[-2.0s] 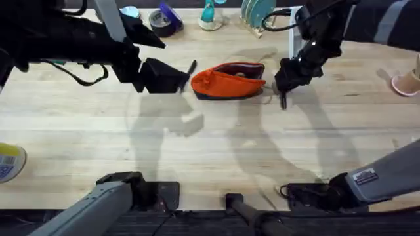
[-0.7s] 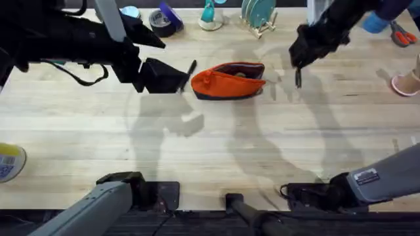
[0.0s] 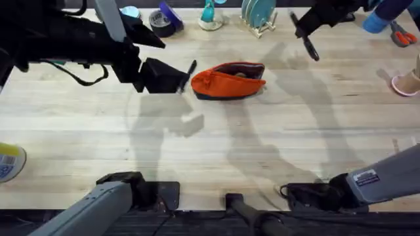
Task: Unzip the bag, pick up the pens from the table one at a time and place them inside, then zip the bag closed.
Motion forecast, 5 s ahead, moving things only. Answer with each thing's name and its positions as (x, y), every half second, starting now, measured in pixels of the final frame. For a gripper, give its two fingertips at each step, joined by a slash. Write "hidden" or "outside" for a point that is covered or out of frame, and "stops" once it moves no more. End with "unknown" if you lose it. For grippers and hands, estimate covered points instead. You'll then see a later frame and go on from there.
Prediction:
black pen: (304, 36) (283, 37) (267, 47) (251, 57) (241, 65) (240, 67) (240, 70) hidden hidden hidden hidden
robot's right gripper: (300, 32)/(300, 32) (279, 37)/(279, 37) (260, 41)/(260, 41) (244, 56)/(244, 56) (240, 67)/(240, 67) (239, 70)/(239, 70) (237, 71)/(237, 71) (240, 83)/(234, 60) (240, 84)/(235, 62) (241, 77)/(238, 55) (251, 57)/(254, 27)

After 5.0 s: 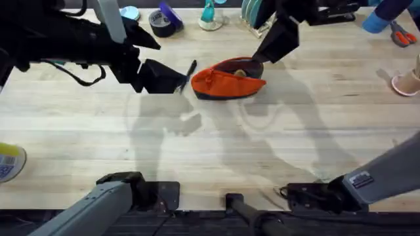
black pen: (188, 76) (188, 76) (188, 76) (188, 76) (188, 76) (188, 76) (188, 76) (188, 76) (188, 76) (184, 76) (183, 64)
robot's left gripper: (161, 48)/(183, 73) (155, 54)/(179, 76) (151, 56)/(176, 77) (141, 55)/(168, 76) (151, 48)/(176, 67) (166, 41)/(189, 57) (172, 55)/(195, 65) (176, 61)/(197, 71) (178, 66)/(195, 73) (187, 71)/(187, 71) (186, 64)/(186, 64)
robot's right gripper: (251, 57)/(254, 27) (261, 36)/(280, 8) (279, 55)/(302, 29) (280, 79)/(301, 54) stops

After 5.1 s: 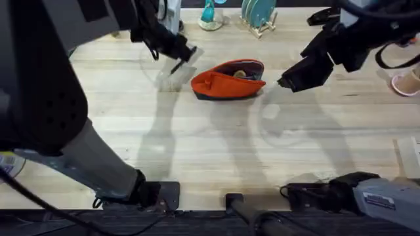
black pen: (183, 61) (175, 43) (186, 49) (207, 50) (230, 51) (233, 58) (236, 66) (240, 62) (241, 67) (240, 71) (241, 80)
robot's left gripper: (186, 56)/(186, 56) (179, 38)/(179, 38) (188, 45)/(188, 45) (218, 49)/(218, 49) (237, 48)/(237, 48) (241, 59)/(241, 59) (242, 63)/(242, 63) (247, 59)/(247, 59) (248, 64)/(248, 64) (247, 70)/(247, 70) (242, 61)/(250, 83)

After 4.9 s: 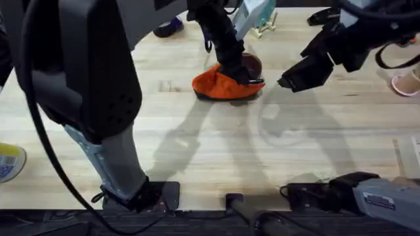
robot's left gripper: (243, 64)/(249, 80) (242, 61)/(250, 83) (243, 47)/(255, 69) (229, 37)/(246, 56) (210, 21)/(231, 41) (188, 35)/(208, 56) (172, 57)/(188, 77) (161, 59)/(170, 85) (158, 45)/(169, 75) (162, 51)/(171, 78) (162, 51)/(171, 78)
robot's right gripper: (280, 78)/(301, 54) (280, 78)/(301, 54) (280, 78)/(301, 54) (280, 78)/(301, 54) (279, 77)/(301, 54) (277, 74)/(302, 56) (277, 73)/(303, 57) (276, 71)/(303, 58) (275, 70)/(304, 59) (275, 66)/(308, 59) (245, 64)/(285, 57)

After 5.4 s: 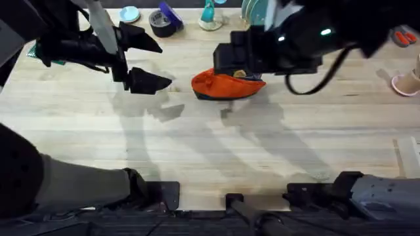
robot's right gripper: (230, 69)/(271, 68) (216, 76)/(256, 78) (195, 74)/(235, 76) (190, 83)/(228, 83) (185, 87)/(220, 86) (190, 87)/(223, 86) (193, 87)/(225, 87) (194, 82)/(222, 83) (195, 82)/(221, 83) (202, 80)/(217, 81) (206, 78)/(212, 78)

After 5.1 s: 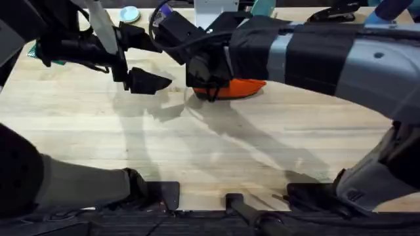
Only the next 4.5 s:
robot's left gripper: (162, 51)/(171, 78) (162, 51)/(171, 78) (162, 51)/(171, 77) (163, 48)/(172, 74) (166, 46)/(174, 71) (178, 55)/(184, 75) (199, 61)/(201, 81) (201, 66)/(203, 83) (202, 73)/(202, 77) (202, 75)/(202, 75)

